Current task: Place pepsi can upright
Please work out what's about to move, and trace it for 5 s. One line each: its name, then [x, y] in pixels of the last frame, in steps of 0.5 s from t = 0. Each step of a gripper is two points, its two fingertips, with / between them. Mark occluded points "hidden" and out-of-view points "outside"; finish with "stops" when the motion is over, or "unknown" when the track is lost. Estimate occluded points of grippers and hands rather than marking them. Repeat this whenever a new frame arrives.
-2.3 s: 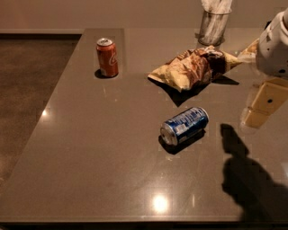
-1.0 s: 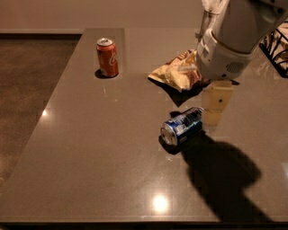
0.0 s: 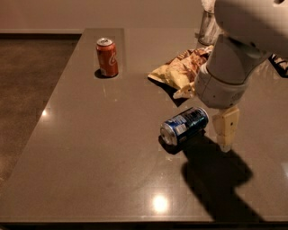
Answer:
blue pepsi can: [184, 126] [184, 126] [184, 126] [184, 125] [180, 120] [171, 113] [162, 106] [156, 100] [155, 97] [154, 92] [152, 87]
robot gripper: [174, 96]/[225, 150] [170, 101]/[221, 153] [173, 109]/[205, 146] [178, 112]/[201, 138] [174, 106]/[196, 130] [163, 97]/[187, 120] [150, 89]/[177, 109] [142, 84]/[170, 100] [140, 82]/[168, 96] [139, 80]/[165, 88] [137, 77]/[161, 79]

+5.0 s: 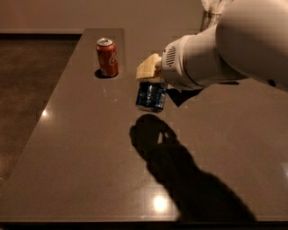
blue pepsi can: [152, 87] [147, 88] [141, 89] [137, 90] [141, 92] [145, 95] [149, 94] [153, 96] [155, 97] [153, 99] [153, 103]
robot gripper: [137, 77]/[161, 79] [132, 80]/[154, 75] [125, 84]/[146, 76] [121, 89]/[142, 78] [125, 94]/[147, 79] [129, 99]/[152, 79] [133, 97]/[158, 78] [137, 96]/[163, 81] [140, 97]/[166, 83] [138, 99]/[164, 85] [128, 108]/[171, 83]

